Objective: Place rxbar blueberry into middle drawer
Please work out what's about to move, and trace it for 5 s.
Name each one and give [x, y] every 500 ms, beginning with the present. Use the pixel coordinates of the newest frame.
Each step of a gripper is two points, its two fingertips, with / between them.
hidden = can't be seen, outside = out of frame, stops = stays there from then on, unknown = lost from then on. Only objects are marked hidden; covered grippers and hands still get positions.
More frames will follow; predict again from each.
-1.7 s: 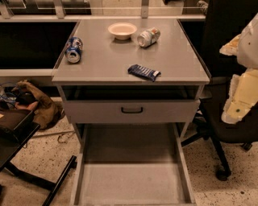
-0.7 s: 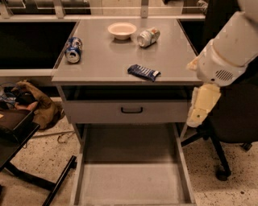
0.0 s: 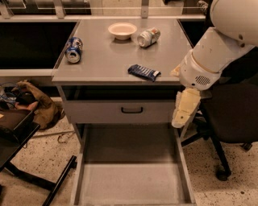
robot gripper: [176, 125]/[171, 73] [168, 114]/[164, 67] [161, 103]/[162, 61] [159, 101]/[163, 61] [152, 96]/[155, 59] [144, 91]/[147, 56] [141, 89]/[144, 56] [141, 87]/[144, 56] [139, 85]/[143, 59] [139, 81]/[140, 63] [138, 80]/[138, 67]

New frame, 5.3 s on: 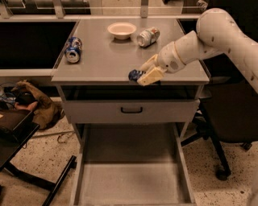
blue RXBAR snack bar: [145, 78] [143, 91] [140, 112] [137, 133] [133, 140] [127, 153] [120, 167] [119, 169] [118, 176] [118, 180] [120, 175]
robot gripper: [140, 82]/[139, 70] [138, 96]/[137, 83] [135, 117]/[134, 103] [131, 139]/[130, 124] [128, 146]/[127, 132] [122, 159]/[121, 145] [115, 173]/[114, 158] [115, 175]/[113, 160] [114, 182]/[113, 167] [114, 186]/[113, 171] [115, 181]/[115, 167]

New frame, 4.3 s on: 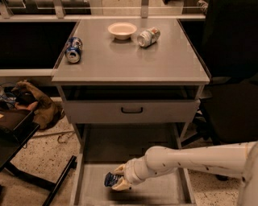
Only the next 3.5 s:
blue RXBAR snack bar: [118, 181] [119, 177] [120, 172] [122, 169] stops
robot gripper: [114, 188]/[112, 173] [115, 183]/[115, 168] [115, 178]/[117, 164] [117, 174]/[119, 160] [119, 173]/[121, 159] [119, 171]/[121, 158] [118, 177]/[124, 154] [117, 183]/[127, 150]

